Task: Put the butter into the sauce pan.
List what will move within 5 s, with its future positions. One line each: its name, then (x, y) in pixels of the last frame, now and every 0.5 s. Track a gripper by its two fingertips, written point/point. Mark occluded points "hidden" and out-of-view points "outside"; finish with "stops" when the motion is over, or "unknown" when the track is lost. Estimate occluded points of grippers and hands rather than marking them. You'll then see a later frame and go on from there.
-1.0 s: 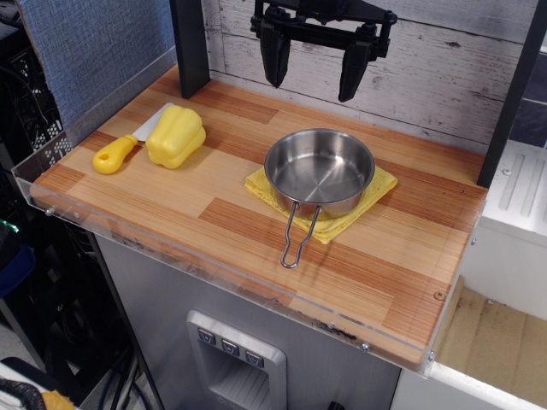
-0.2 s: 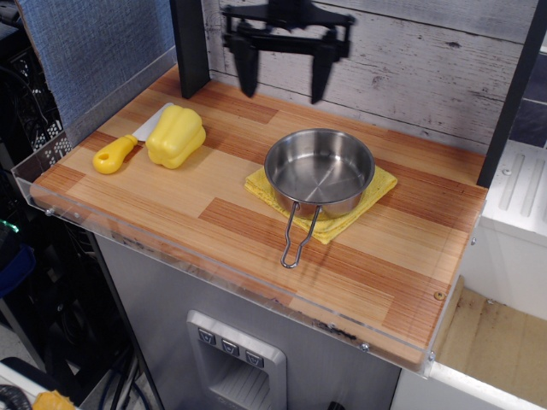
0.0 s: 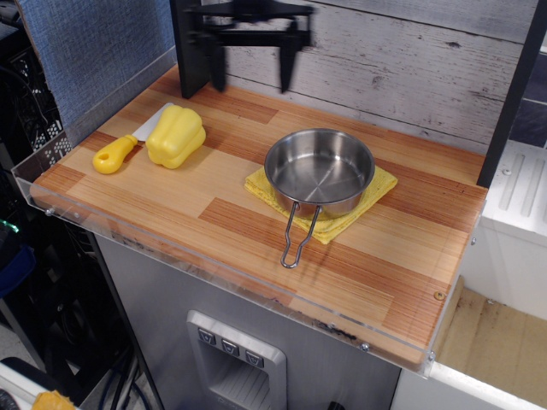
yellow toy bell pepper: (175, 137) (175, 137) (174, 136) (170, 135) (177, 140) (207, 90) (263, 112) (276, 154) (299, 179) (310, 181) (311, 181)
steel sauce pan: (319, 176) (319, 176) (319, 176) (319, 176) (319, 176) (319, 176) (319, 176) (317, 179) (309, 184) stops
black robot gripper: (220, 91)/(284, 92) (166, 106)/(225, 109) (150, 126)/(205, 132) (146, 140)/(197, 145) (152, 155)/(202, 159) (182, 108)/(235, 109) (237, 126)/(289, 134) (249, 163)/(299, 178) (270, 187)/(319, 208) (244, 150)/(305, 165) (188, 107)/(250, 114)

